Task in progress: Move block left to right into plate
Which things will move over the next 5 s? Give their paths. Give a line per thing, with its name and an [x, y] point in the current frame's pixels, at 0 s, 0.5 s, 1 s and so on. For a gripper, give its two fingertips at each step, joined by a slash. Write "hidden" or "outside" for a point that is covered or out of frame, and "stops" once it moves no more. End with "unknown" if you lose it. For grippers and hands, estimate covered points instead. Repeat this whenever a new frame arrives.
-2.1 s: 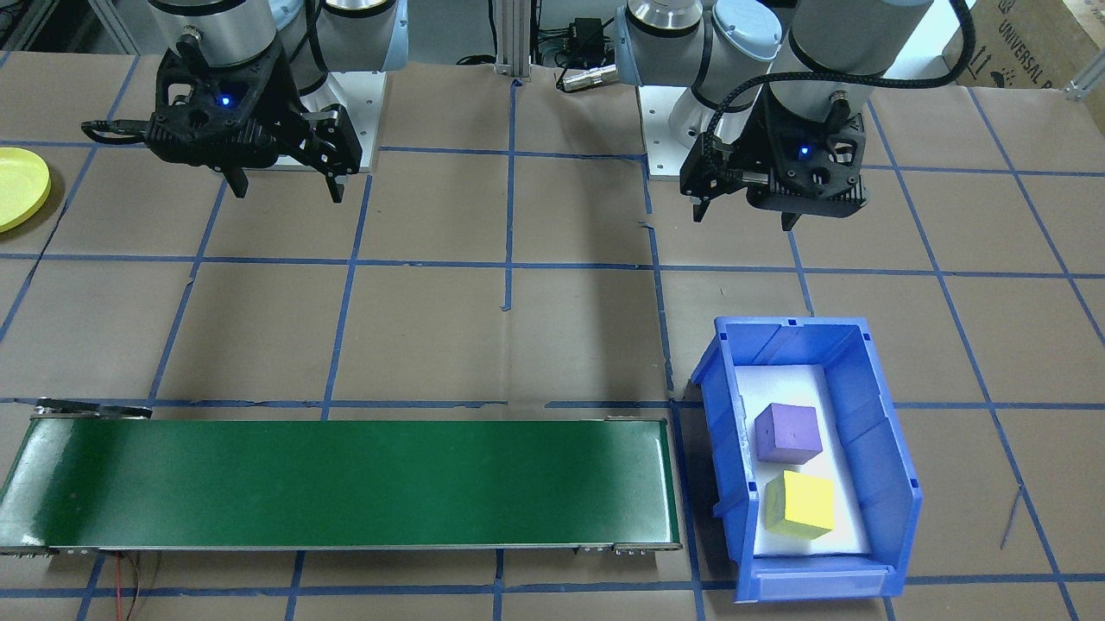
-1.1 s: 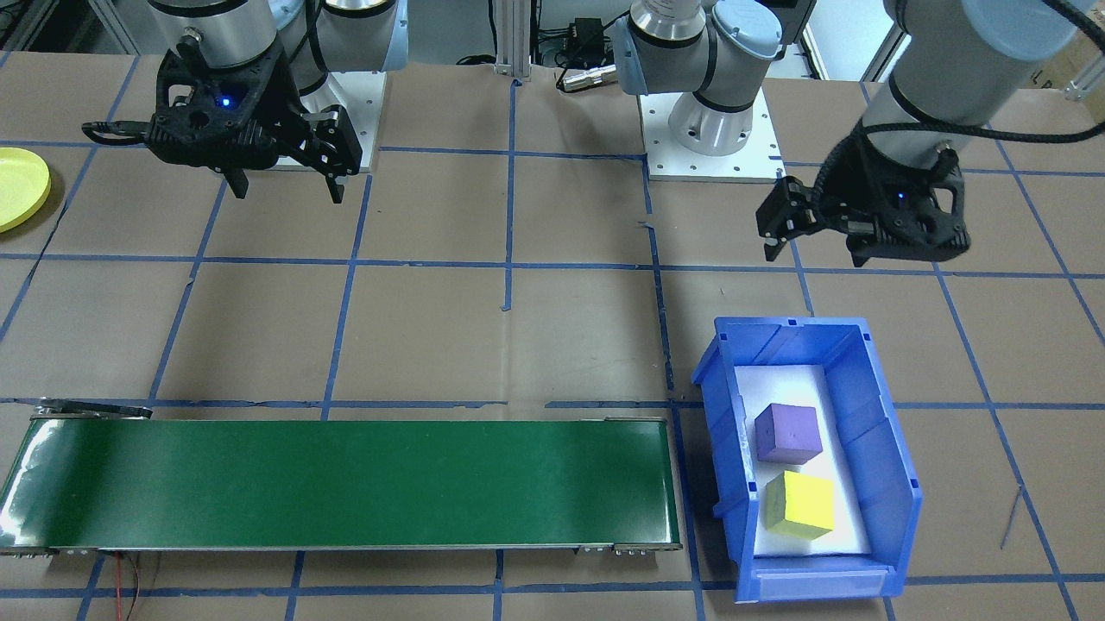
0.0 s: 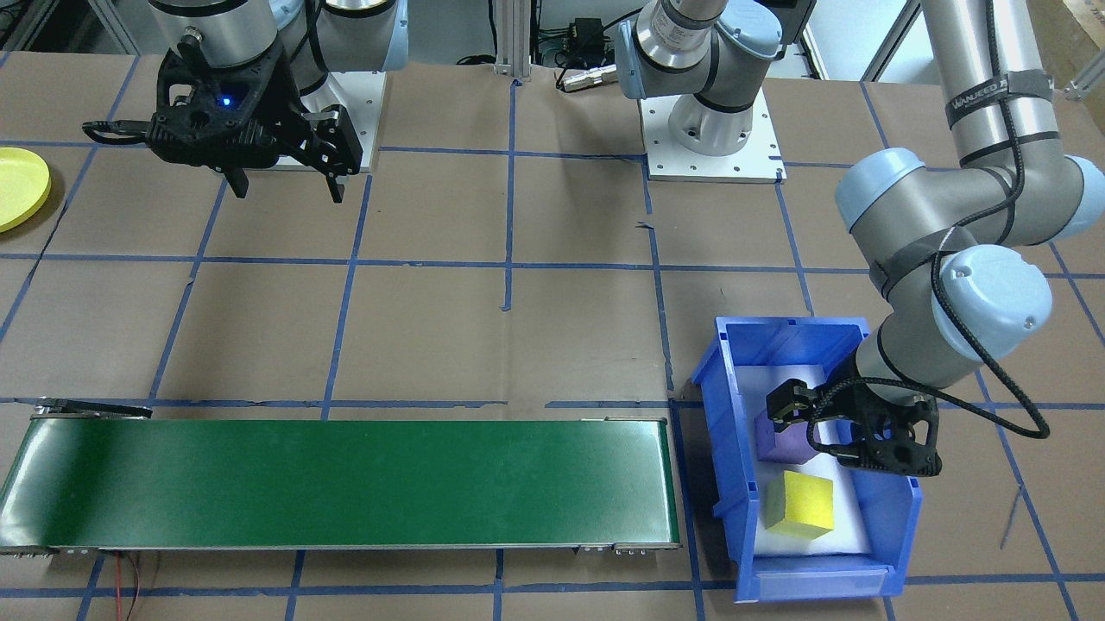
purple cube: [787, 431] [787, 431] [787, 431] [797, 417] [816, 391] [787, 386] [659, 426] [604, 458] [583, 468] [561, 467] [537, 466]
right gripper: [780, 428]/[839, 452] [773, 431]/[832, 452] [766, 435]/[825, 452] [772, 421]/[833, 430] [788, 391]/[854, 388] [759, 381]/[826, 374] [635, 414]/[696, 420] [584, 438]/[646, 455] [626, 455]/[689, 473] [710, 471]/[771, 482] [785, 485]/[846, 492]

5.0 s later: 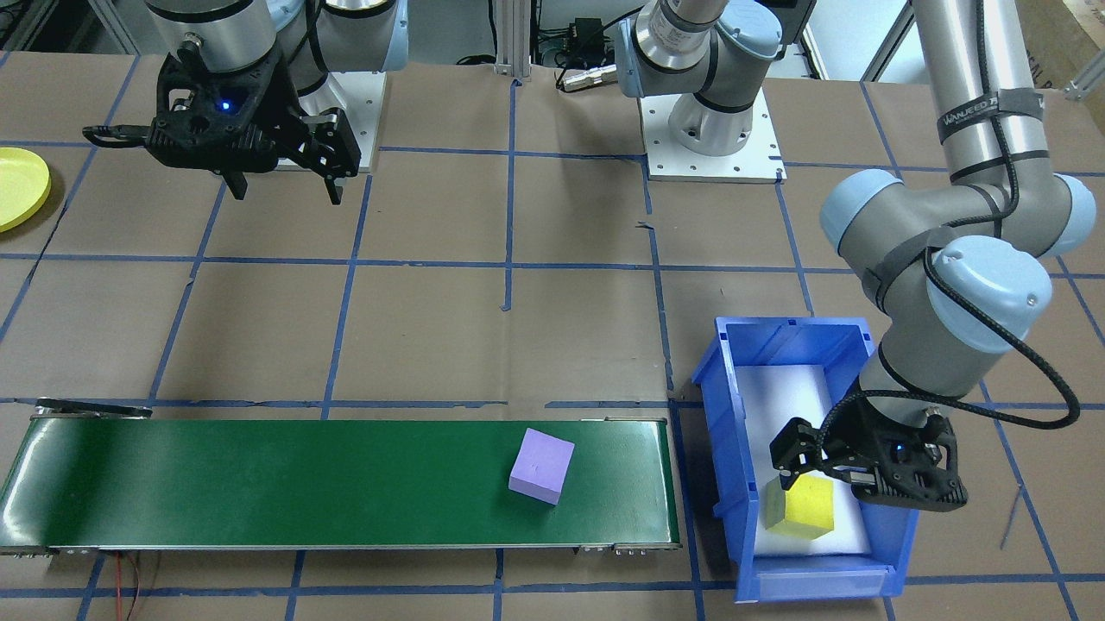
purple cube: [540, 466] [507, 466] [482, 466] [456, 466] [429, 466] [399, 467] [375, 467] [351, 466] [319, 467] [288, 467] [258, 467]
yellow cube: [799, 504] [799, 504] [801, 505] [802, 506] [799, 497] [789, 473] [742, 453] [673, 451] [628, 471] [612, 472] [595, 473]
left gripper: [238, 197]/[335, 202] [238, 197]/[335, 202] [238, 197]/[335, 202] [238, 197]/[335, 202] [236, 199]/[333, 204] [232, 203]/[330, 208] [197, 220]/[294, 228] [116, 287]/[210, 294] [14, 408]/[102, 407] [34, 426]/[112, 421] [53, 445]/[122, 434]
right gripper: [786, 485]/[846, 490] [782, 491]/[843, 507] [781, 495]/[841, 511] [779, 498]/[840, 513] [774, 488]/[836, 498] [762, 459]/[829, 460] [715, 437]/[782, 434] [647, 435]/[711, 436] [605, 453]/[664, 465] [645, 412]/[713, 423] [685, 371]/[763, 382]

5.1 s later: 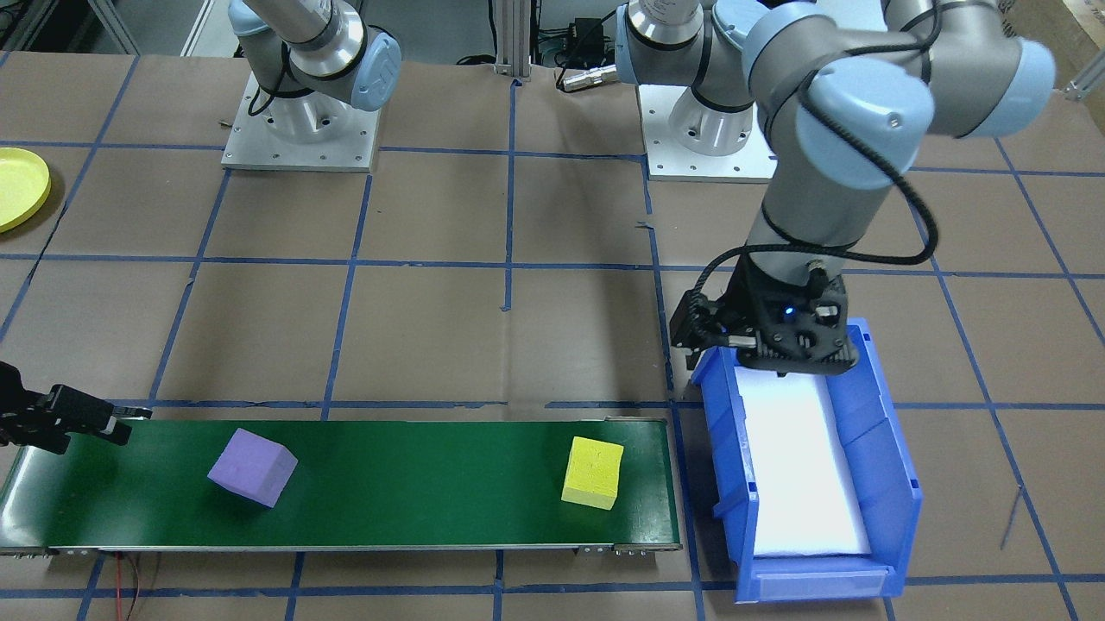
purple cube: [252, 467] [223, 467] [194, 467] [165, 467] [140, 471] [123, 476] [117, 480] hidden hidden hidden hidden
yellow cube: [592, 473] [564, 473] [536, 473] [508, 473] [482, 473] [455, 473] [428, 473] [400, 473] [371, 473] [343, 473] [314, 473]
left gripper: [57, 448]/[124, 436] [78, 447]/[132, 438] [99, 445]/[140, 439] [120, 443]/[148, 440] [133, 458]/[163, 452] [132, 470]/[165, 463] [128, 474]/[162, 467] outside outside outside outside
right gripper: [692, 364]/[772, 374] [715, 328]/[796, 332] [738, 292]/[821, 289] [761, 256]/[845, 246] stops

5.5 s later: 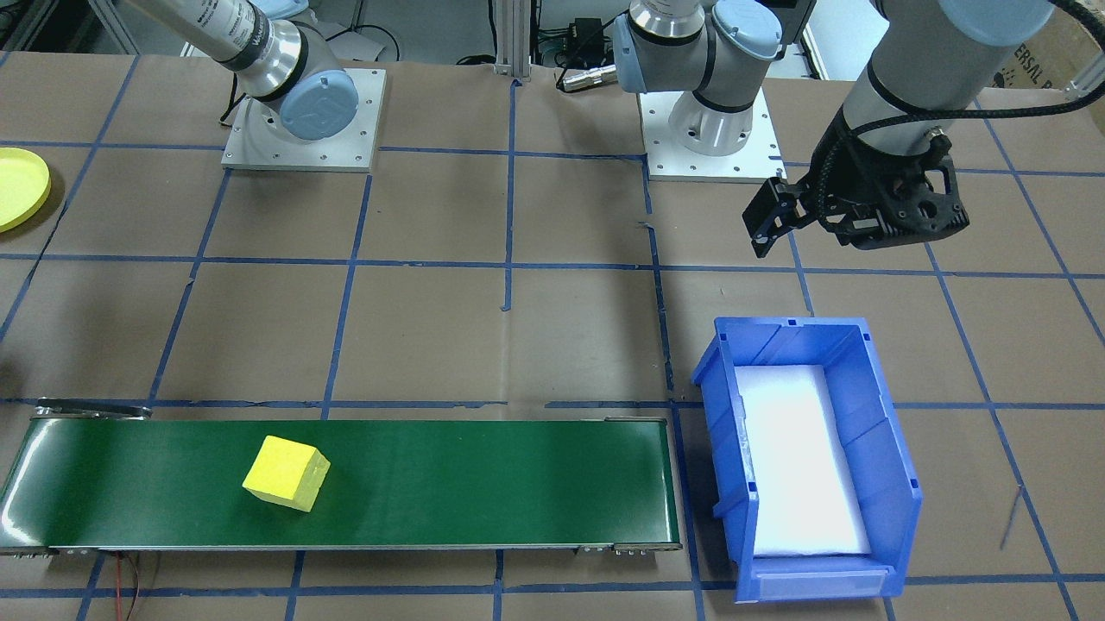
yellow cube: [285, 473] [257, 473] [228, 473] [199, 473] [174, 473] [152, 474] [124, 470] [77, 448] [43, 433] hidden hidden
left gripper: outside outside outside [14, 450]/[91, 448] [51, 460]/[115, 455] [104, 475]/[150, 464] [134, 482]/[164, 466] [81, 460]/[110, 444] [45, 445]/[72, 428] outside outside

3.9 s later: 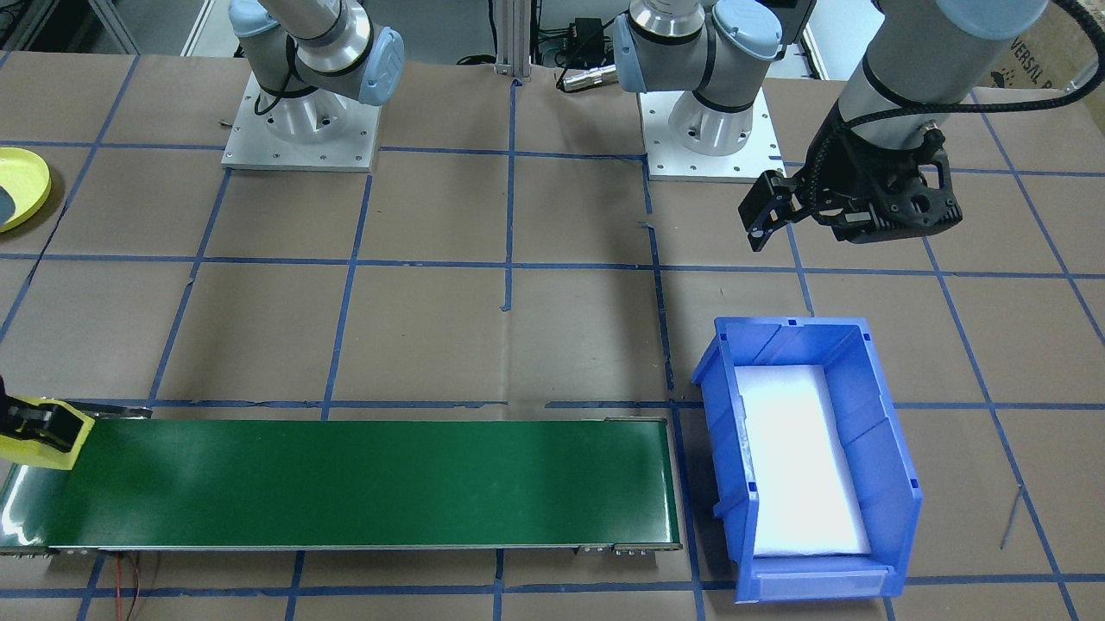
yellow cube: [43, 433] hidden hidden hidden hidden [2, 176] [2, 176] [2, 176] hidden hidden hidden
left gripper: [45, 445]/[72, 428] outside outside outside outside outside outside outside outside [91, 201]/[188, 209] [175, 204]/[272, 214]

